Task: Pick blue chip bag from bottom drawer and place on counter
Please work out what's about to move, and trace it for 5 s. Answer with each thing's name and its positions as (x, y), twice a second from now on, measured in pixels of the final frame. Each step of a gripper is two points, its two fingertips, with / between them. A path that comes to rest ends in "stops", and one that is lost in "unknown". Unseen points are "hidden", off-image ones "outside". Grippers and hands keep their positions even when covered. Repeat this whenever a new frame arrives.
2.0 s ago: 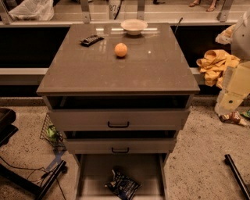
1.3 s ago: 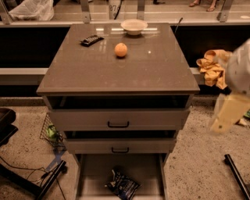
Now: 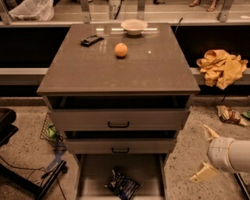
white robot gripper with yellow fingers: (190, 180)/(204, 126) (180, 184)/(196, 132) (169, 187)/(187, 138) (147, 190)/(167, 148) (134, 192)/(155, 156) (133, 197)/(152, 161) (127, 198)/(146, 163) (117, 197)/(134, 165) (111, 195)/(129, 166) (112, 195)/(128, 167) (113, 192)/(126, 170)

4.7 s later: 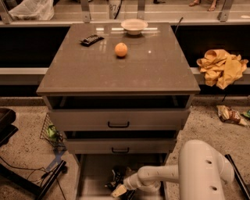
blue chip bag: (123, 185) (122, 185) (122, 186) (121, 186) (120, 185) (121, 182) (127, 175) (133, 168) (136, 165) (139, 161) (142, 152)
white robot gripper with yellow fingers: (112, 195)/(128, 168) (114, 191)/(126, 171) (115, 188)/(124, 174) (116, 186)/(122, 176) (116, 184)/(121, 176) (118, 179)/(123, 171) (125, 171)/(130, 163) (131, 164)/(136, 156) (134, 161)/(139, 153) (137, 156)/(142, 148) (139, 146)/(146, 138)

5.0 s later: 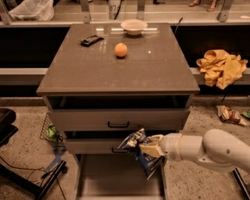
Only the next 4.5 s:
blue chip bag: (142, 152) (146, 136) (148, 128) (152, 111) (156, 94) (155, 74) (154, 55) (153, 54) (151, 55) (146, 62)
white robot gripper with yellow fingers: (139, 146)/(146, 138) (144, 130)/(151, 121) (146, 121)/(153, 113) (150, 104)/(157, 96) (154, 87)/(162, 78) (153, 67)/(161, 57) (150, 48)/(159, 39) (149, 47)/(158, 38) (147, 48)/(157, 38) (140, 56)/(162, 34)

